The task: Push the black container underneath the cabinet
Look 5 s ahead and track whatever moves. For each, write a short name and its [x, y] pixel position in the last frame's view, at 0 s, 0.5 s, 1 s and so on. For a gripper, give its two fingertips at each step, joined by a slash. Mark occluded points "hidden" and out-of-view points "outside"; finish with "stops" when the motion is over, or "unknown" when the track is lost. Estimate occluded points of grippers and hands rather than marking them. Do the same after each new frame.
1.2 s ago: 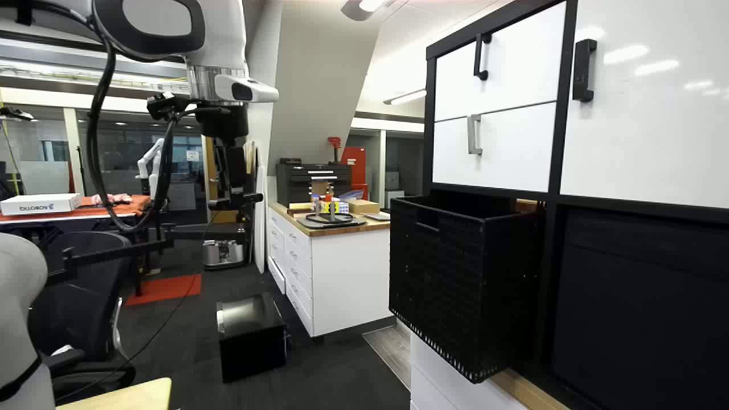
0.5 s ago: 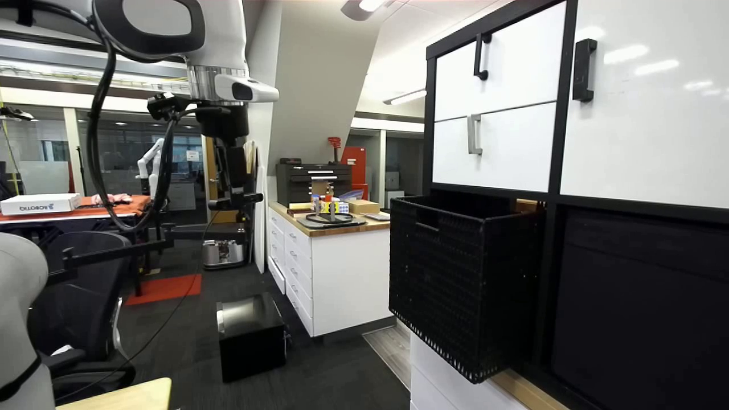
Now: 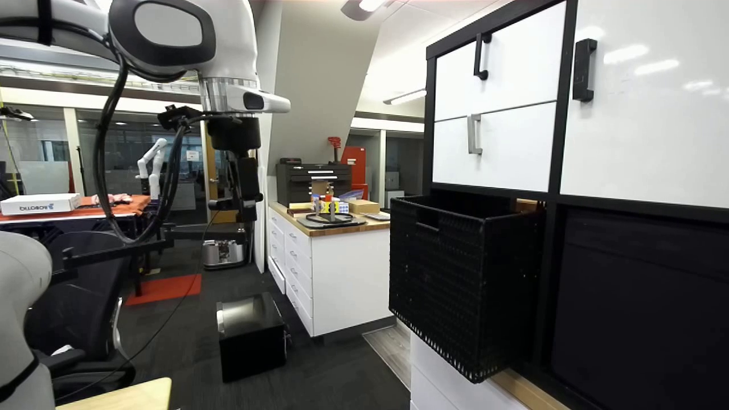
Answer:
black woven container: [465, 281] [465, 281] [465, 281] [465, 281] [465, 281] [465, 281] [465, 281] [467, 281] [475, 281] [481, 279] [482, 278]
gripper: [249, 220]/[241, 209] [301, 250]/[286, 241] [359, 275]/[335, 266] [373, 283]/[347, 273] [371, 286]/[346, 276] [390, 299]/[365, 288] [429, 300]/[399, 291] [464, 282]/[431, 278] [481, 284]/[448, 280] [493, 281]/[460, 277] [500, 278]/[467, 274]

